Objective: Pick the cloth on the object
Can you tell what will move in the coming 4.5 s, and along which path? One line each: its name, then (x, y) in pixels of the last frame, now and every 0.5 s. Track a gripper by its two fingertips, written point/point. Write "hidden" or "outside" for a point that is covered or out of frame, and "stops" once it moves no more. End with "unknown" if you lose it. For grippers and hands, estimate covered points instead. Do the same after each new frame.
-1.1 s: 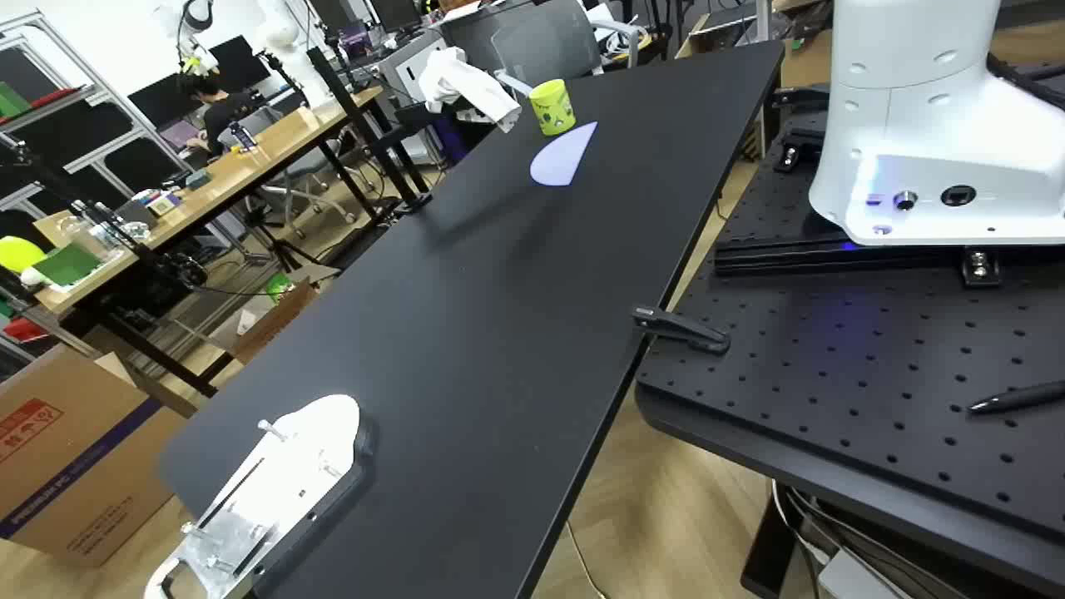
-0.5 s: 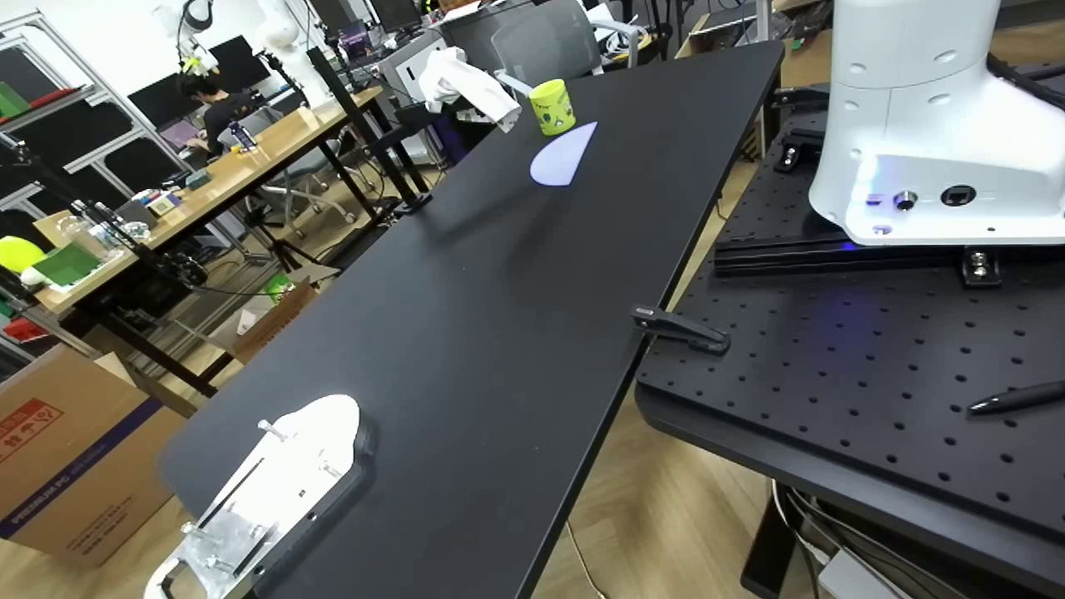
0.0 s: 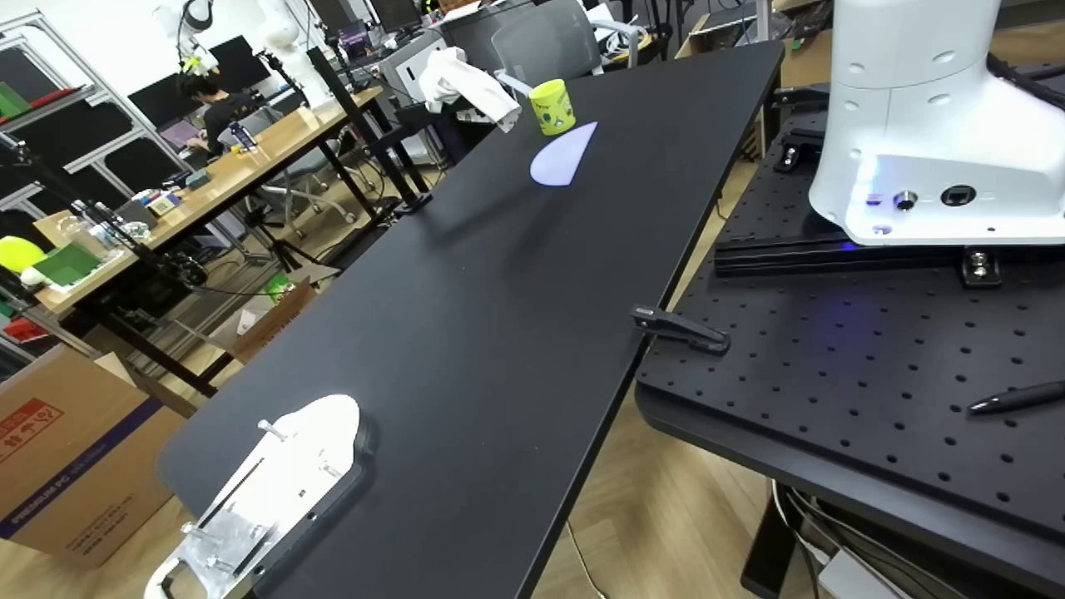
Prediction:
white cloth: (468, 88) (468, 88) (468, 88) (468, 88) (468, 88) (468, 88) (470, 92) (484, 115) (526, 188) (526, 188)
black robot gripper: outside outside outside (436, 37)/(482, 15) (430, 63)/(474, 35) (439, 67)/(461, 56) (441, 61)/(449, 57) (429, 53)/(447, 48) (424, 51)/(460, 38) (436, 47)/(483, 29)

